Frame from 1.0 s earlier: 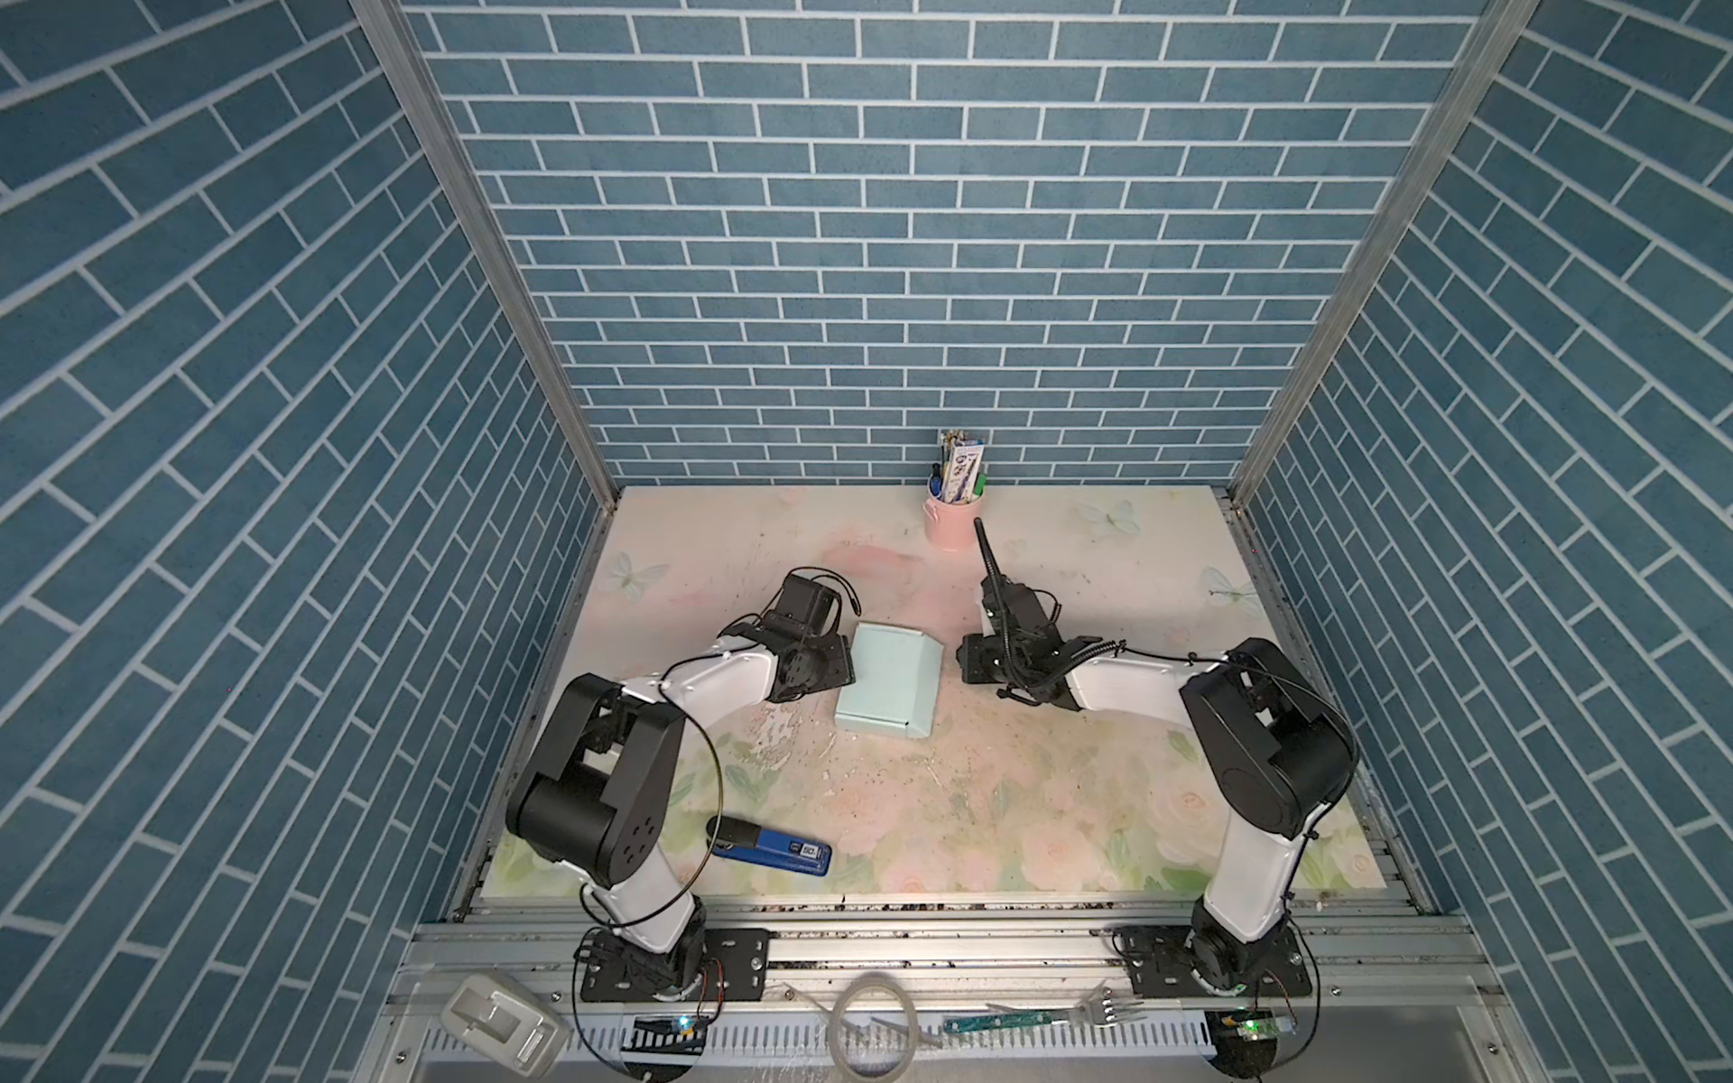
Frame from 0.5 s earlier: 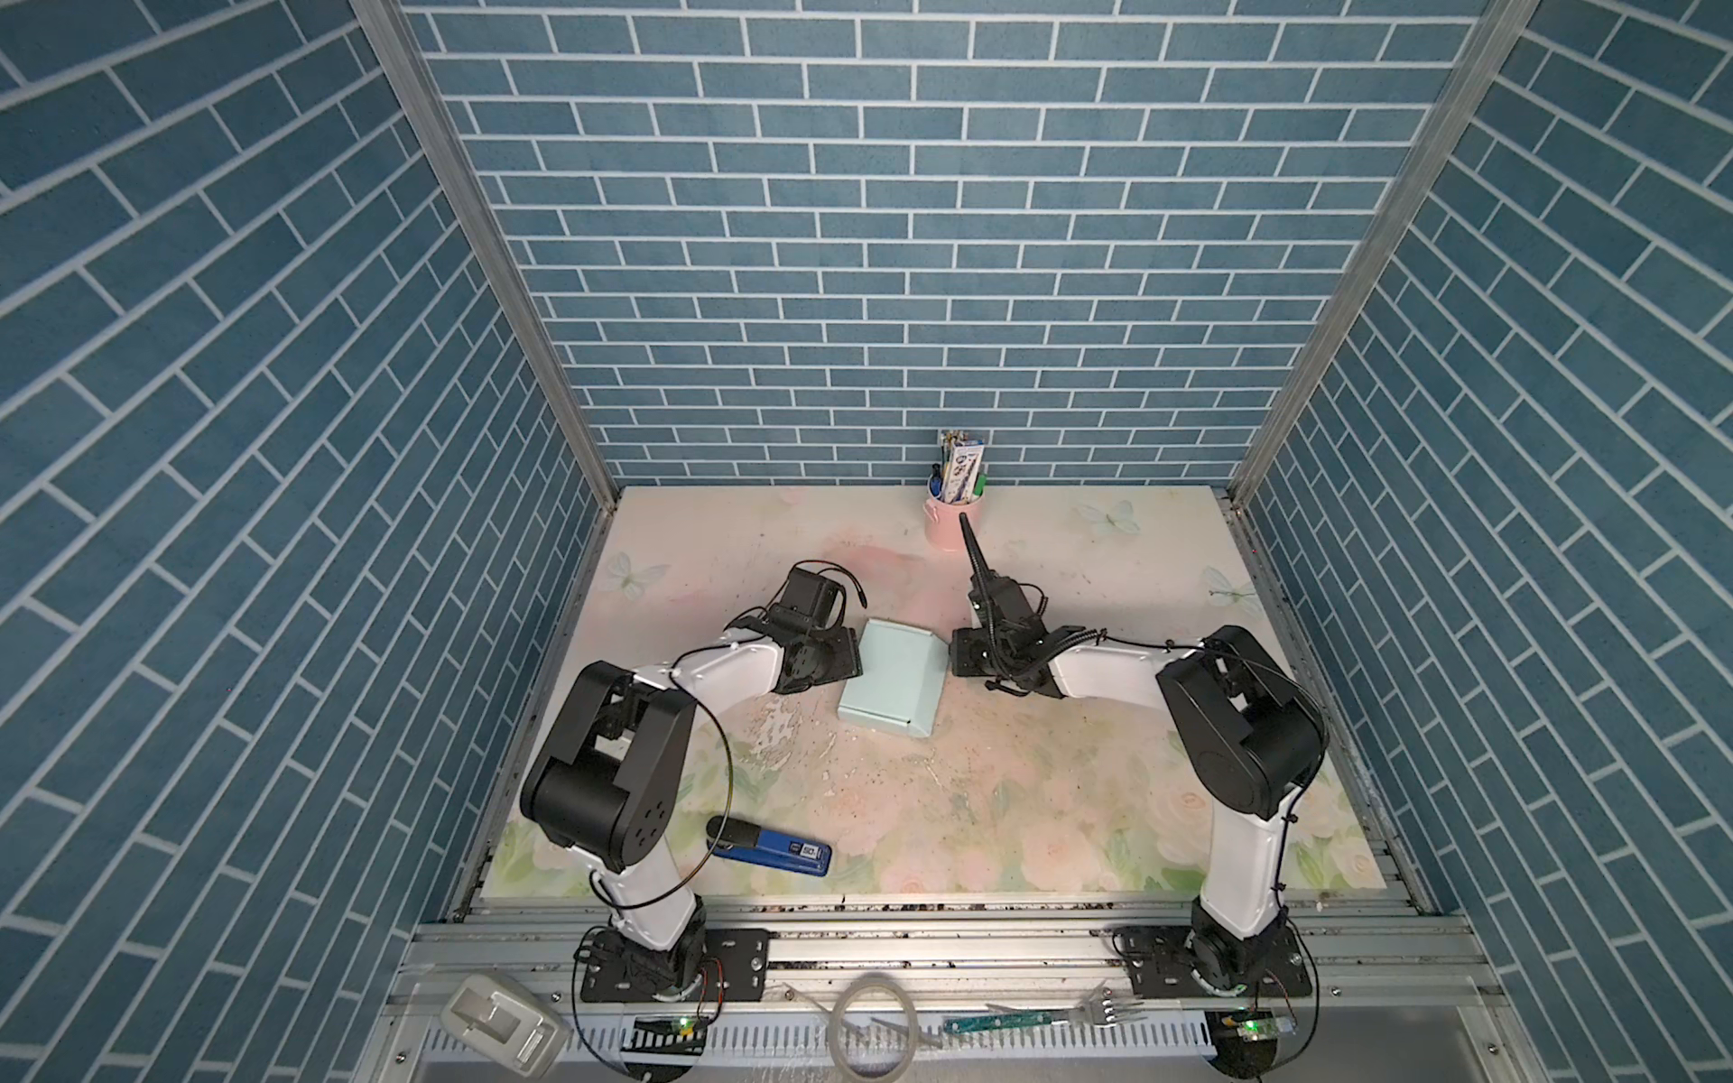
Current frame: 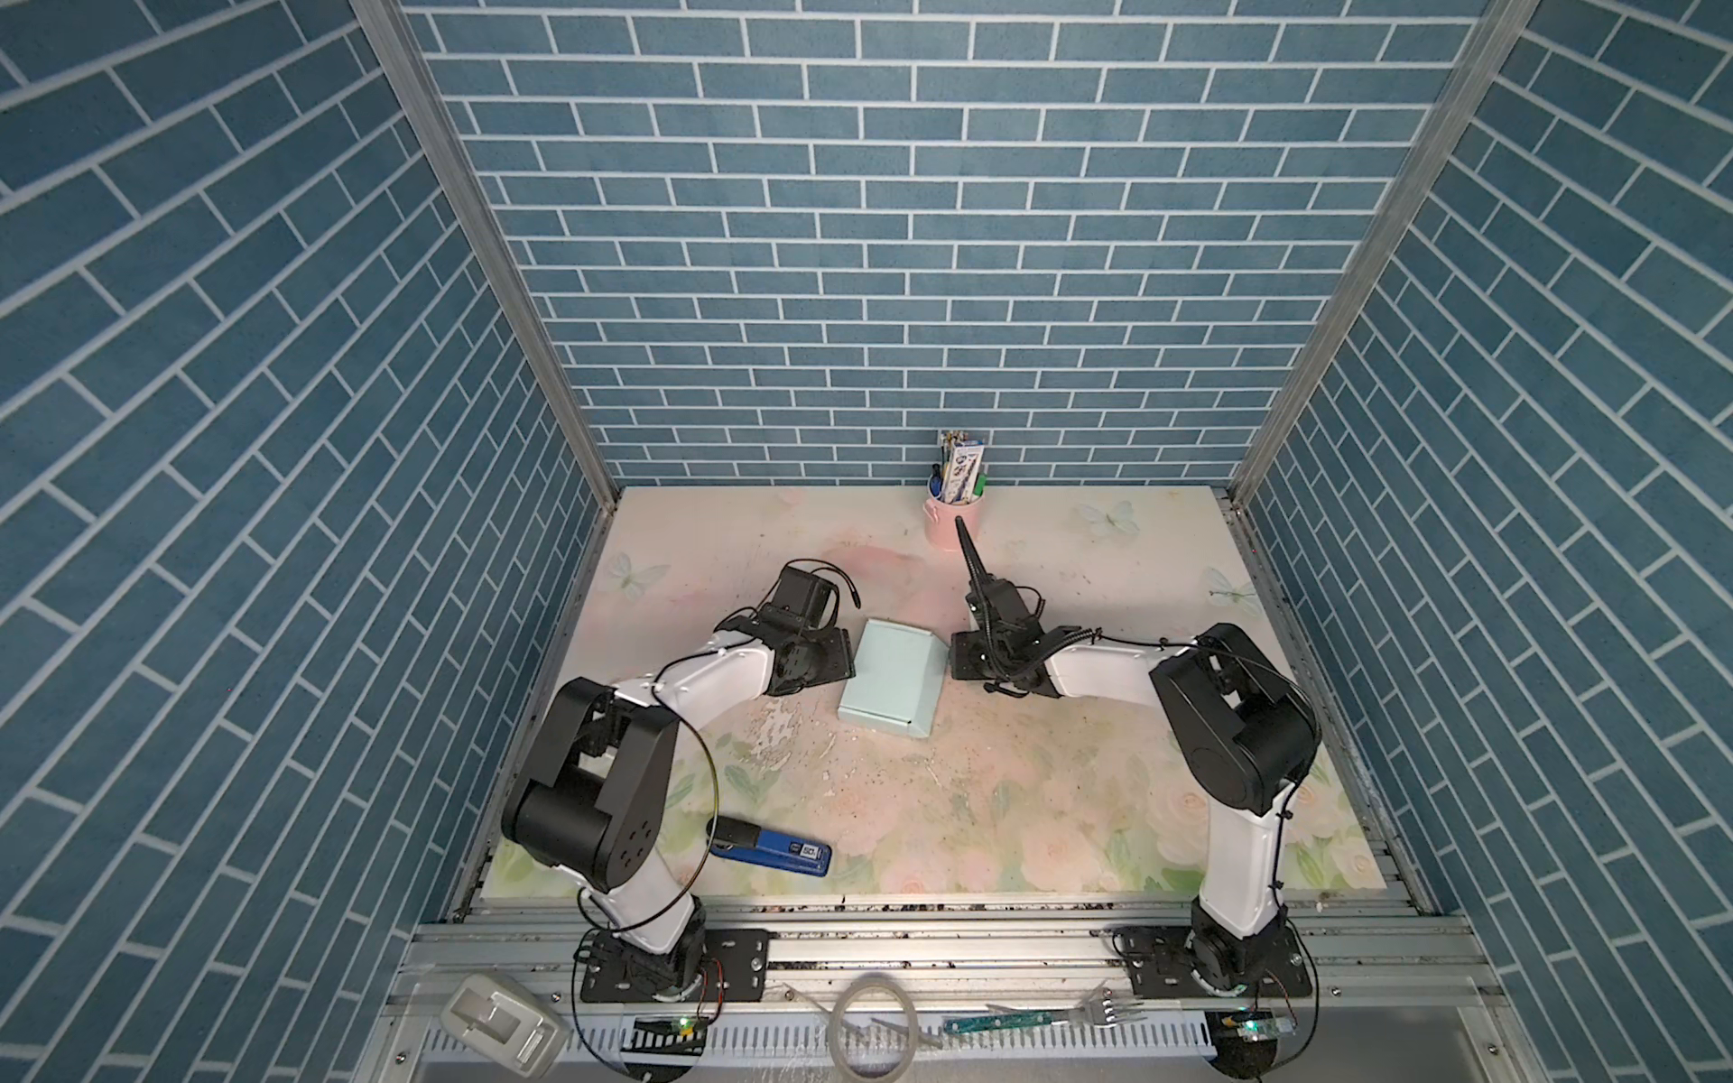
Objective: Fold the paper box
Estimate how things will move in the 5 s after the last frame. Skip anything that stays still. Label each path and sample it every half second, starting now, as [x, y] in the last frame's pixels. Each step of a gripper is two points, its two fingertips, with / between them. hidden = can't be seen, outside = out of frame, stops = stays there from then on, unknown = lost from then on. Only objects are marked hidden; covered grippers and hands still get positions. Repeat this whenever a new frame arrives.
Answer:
mint green paper box: [894, 677] [895, 677] [903, 676] [913, 674] [914, 674] [920, 674] stops
robot's left gripper: [811, 668]/[849, 660] [801, 666]/[841, 660] [826, 665]/[865, 662] [832, 664]/[871, 662] [814, 703]/[855, 699] [844, 711]/[884, 708] [847, 708]/[890, 705] [792, 659]/[861, 656] [710, 592]/[791, 590] [626, 653]/[694, 628] [638, 659]/[705, 639]
robot's right gripper: [950, 654]/[964, 654] [953, 656]/[967, 656] [940, 647]/[954, 647] [944, 644]/[958, 645] [977, 672]/[991, 673] [955, 692]/[968, 694] [973, 694]/[985, 698] [1030, 646]/[1073, 662] [1122, 582]/[1190, 596] [1178, 623]/[1245, 645] [1182, 641]/[1246, 661]

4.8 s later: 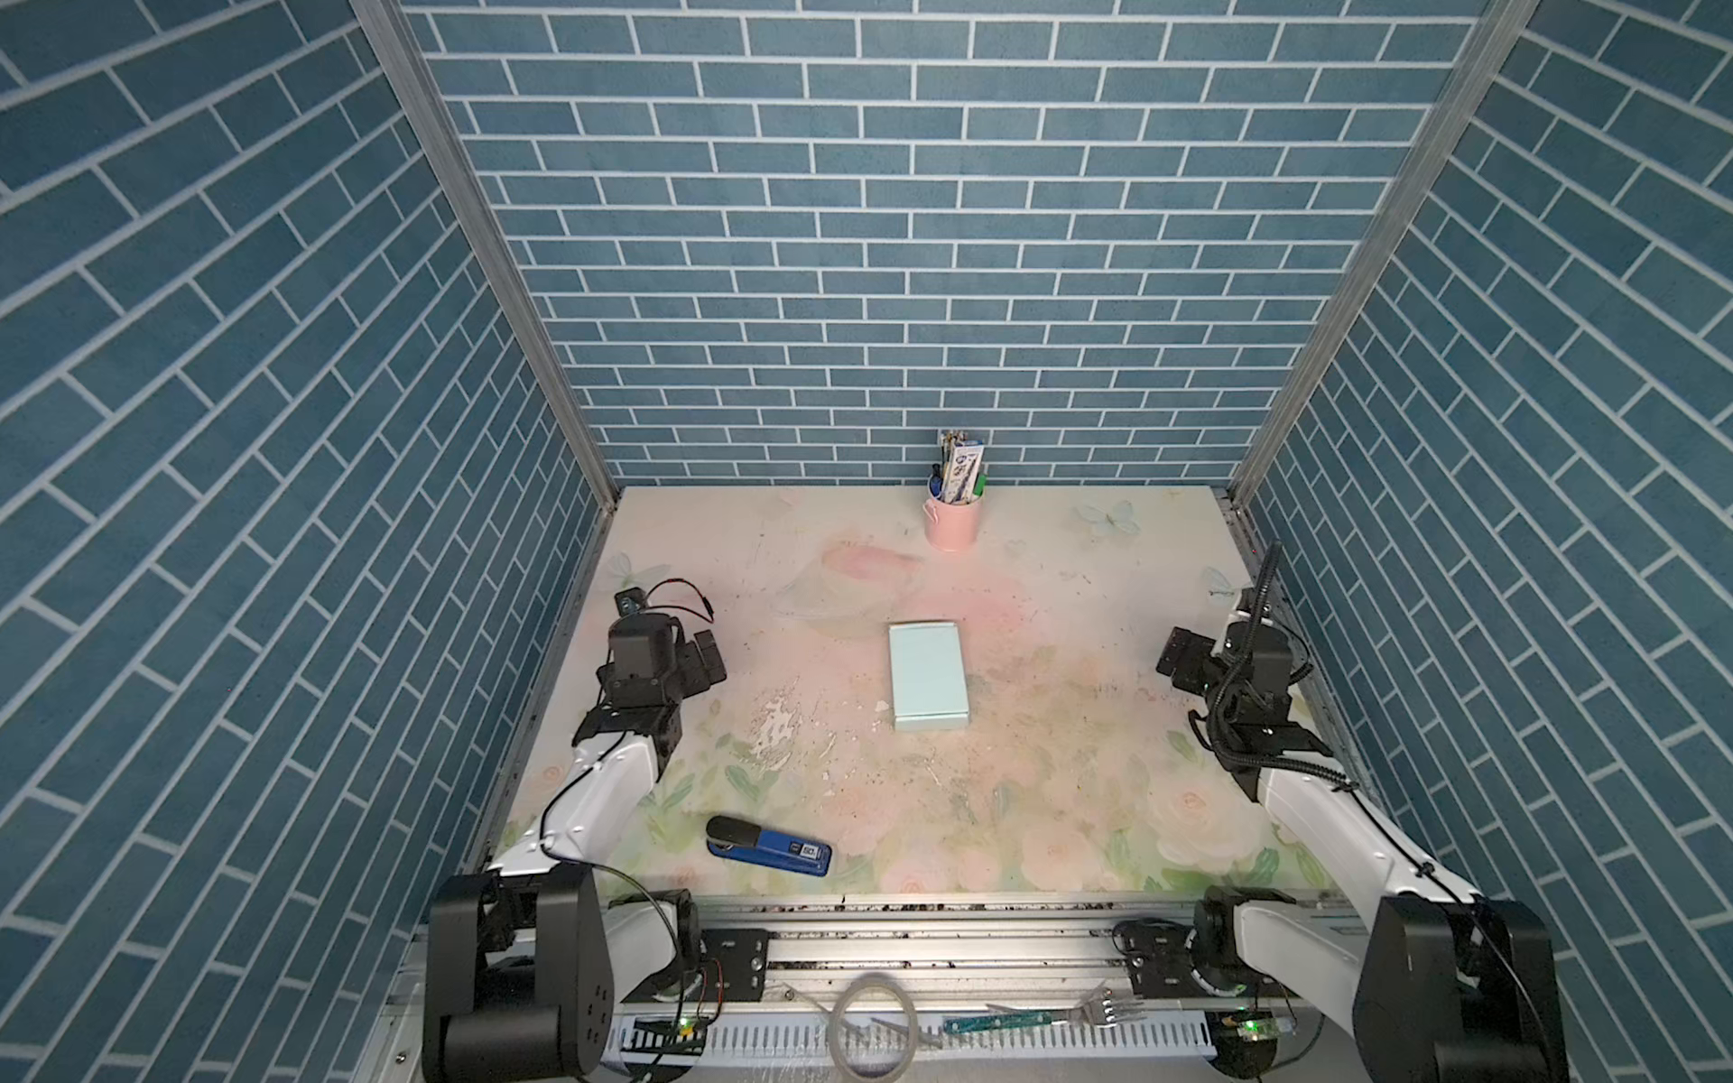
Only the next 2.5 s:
robot's left gripper: [637, 665]/[703, 642] [647, 646]/[714, 631] [669, 649]/[733, 644] stops

